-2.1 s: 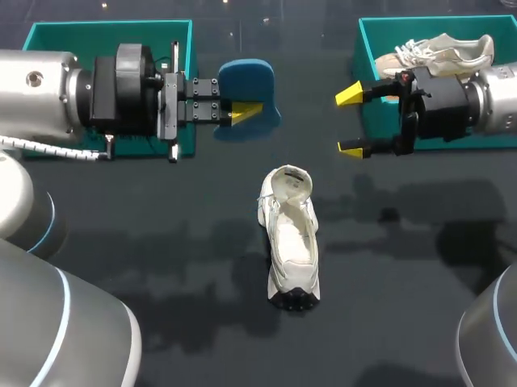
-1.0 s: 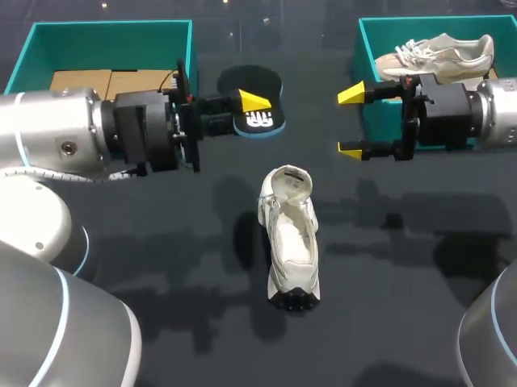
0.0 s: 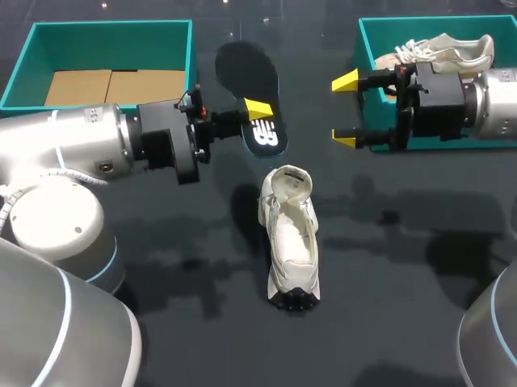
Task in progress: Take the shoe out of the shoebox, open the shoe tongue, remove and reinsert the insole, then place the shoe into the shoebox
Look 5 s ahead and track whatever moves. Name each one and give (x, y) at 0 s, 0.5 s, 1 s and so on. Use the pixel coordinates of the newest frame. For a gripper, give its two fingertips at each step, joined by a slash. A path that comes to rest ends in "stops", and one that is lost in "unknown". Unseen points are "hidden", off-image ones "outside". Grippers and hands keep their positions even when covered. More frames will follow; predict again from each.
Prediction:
black and blue insole: (252, 98) (275, 113) (284, 116) (293, 118) (297, 119) (297, 119) (297, 127) (295, 138) (293, 145) (293, 149) (292, 151)
robot's left gripper: (271, 114)/(271, 116) (292, 130)/(291, 132) (304, 136)/(303, 138) (313, 135)/(312, 137) (317, 138)/(316, 140) (318, 140)/(317, 142) (278, 96)/(271, 129) (257, 82)/(242, 127) (261, 51)/(236, 95) (273, 27)/(237, 66) (291, 28)/(246, 60)
robot's right gripper: (331, 89)/(332, 132) (310, 82)/(313, 124) (298, 85)/(303, 125) (294, 99)/(296, 128) (291, 111)/(292, 118) (292, 116)/(292, 118) (291, 125)/(291, 127) (290, 130)/(290, 133) (287, 147)/(287, 149) stops

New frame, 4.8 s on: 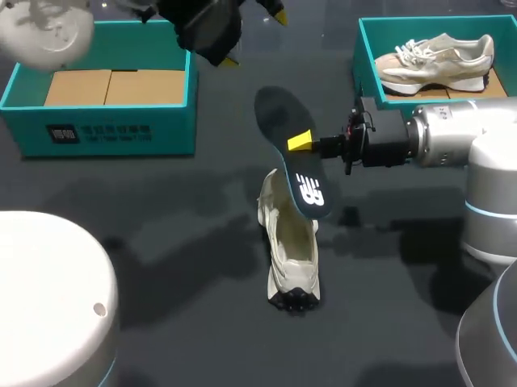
robot's left gripper: (281, 24)/(239, 60) (303, 27)/(252, 50) (318, 45)/(264, 56) (321, 51)/(268, 57) (304, 44)/(251, 62) (287, 41)/(241, 72) (265, 43)/(224, 80) (251, 47)/(217, 88) (247, 63)/(219, 105) (239, 93)/(216, 133) (228, 107)/(215, 145)

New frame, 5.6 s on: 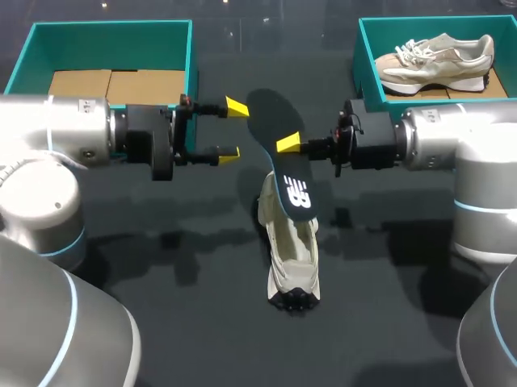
black and blue insole: (283, 153) (278, 155) (273, 157) (272, 157) (273, 157) (266, 160) (251, 171) (242, 169) (239, 177) (260, 204) (281, 228)
robot's left gripper: (247, 115)/(239, 152) (260, 118)/(252, 155) (269, 129)/(265, 149) (267, 135)/(265, 144) (271, 136)/(271, 139) (268, 138)/(267, 140) (255, 152)/(254, 155) (242, 149)/(241, 152) (244, 162)/(243, 165) (256, 180)/(255, 183) (281, 206)/(280, 209)
robot's right gripper: (277, 149)/(277, 151) (268, 150)/(268, 152) (264, 152)/(264, 154) (265, 152)/(265, 154) (265, 152)/(265, 154) (277, 144)/(276, 157) (290, 140)/(287, 167) (313, 150)/(306, 166) (319, 173)/(318, 180) (323, 194)/(324, 193) (348, 219)/(351, 211)

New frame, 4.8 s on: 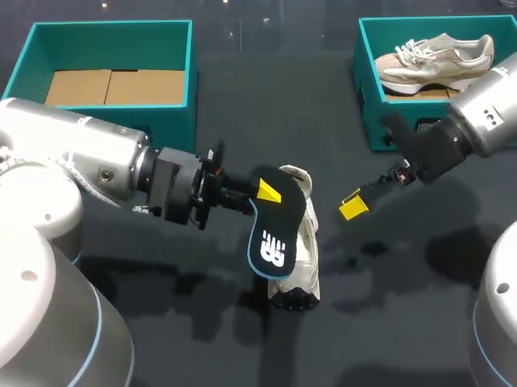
black and blue insole: (276, 222) (288, 236) (295, 245) (292, 245) (290, 245) (285, 244) (290, 254) (298, 258) (298, 252) stops
robot's left gripper: (278, 202)/(277, 205) (288, 220)/(287, 223) (295, 228)/(294, 231) (286, 231)/(285, 235) (284, 235)/(284, 238) (281, 238)/(281, 241) (288, 245)/(288, 248) (295, 250)/(294, 253) (300, 248)/(299, 251) (301, 249)/(300, 252) (303, 251)/(303, 254)
robot's right gripper: (341, 216)/(344, 209) (353, 242)/(355, 222) (349, 252)/(352, 228) (339, 270)/(341, 237) (336, 269)/(337, 234) (326, 278)/(328, 237) (336, 274)/(334, 235) (335, 274)/(331, 235) stops

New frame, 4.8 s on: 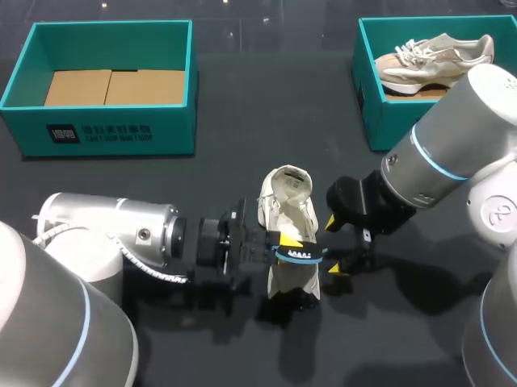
black and blue insole: (300, 252) (301, 251) (302, 249) (302, 244) (304, 236) (301, 238) (297, 240) (296, 241) stops
robot's left gripper: (302, 250)/(302, 253) (306, 249)/(306, 252) (308, 251)/(308, 254) (307, 246)/(307, 249) (307, 240)/(308, 243) (303, 241)/(303, 244) (297, 243)/(297, 246) (300, 243)/(300, 246) (301, 238)/(302, 250) (302, 236)/(303, 251) (307, 245)/(307, 249)

